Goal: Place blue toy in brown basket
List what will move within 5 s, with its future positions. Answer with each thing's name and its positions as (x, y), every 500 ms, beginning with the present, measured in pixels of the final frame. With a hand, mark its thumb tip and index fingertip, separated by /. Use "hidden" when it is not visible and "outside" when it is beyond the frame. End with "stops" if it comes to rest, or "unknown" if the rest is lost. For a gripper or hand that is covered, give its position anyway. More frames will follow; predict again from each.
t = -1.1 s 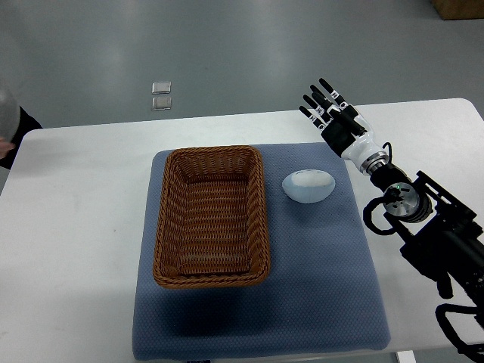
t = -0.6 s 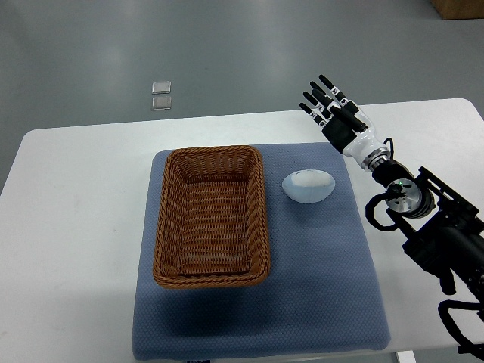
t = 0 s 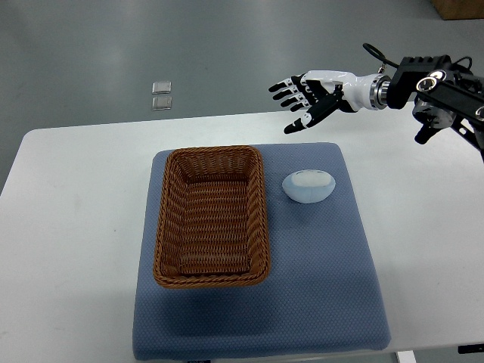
pale blue egg-shaped toy: (309, 186) (309, 186) (309, 186) (308, 186) (307, 183) (281, 151) (221, 167) (196, 197) (202, 211) stops
black and white robot hand: (286, 132)/(270, 90) (320, 156)/(287, 123) (326, 180)/(299, 147) (322, 190)/(302, 159) (318, 194)/(305, 165) (291, 157)/(283, 128) (234, 173)/(222, 143) (210, 204)/(190, 174) (218, 221)/(187, 187) (240, 164)/(220, 133) (286, 61)/(289, 41)

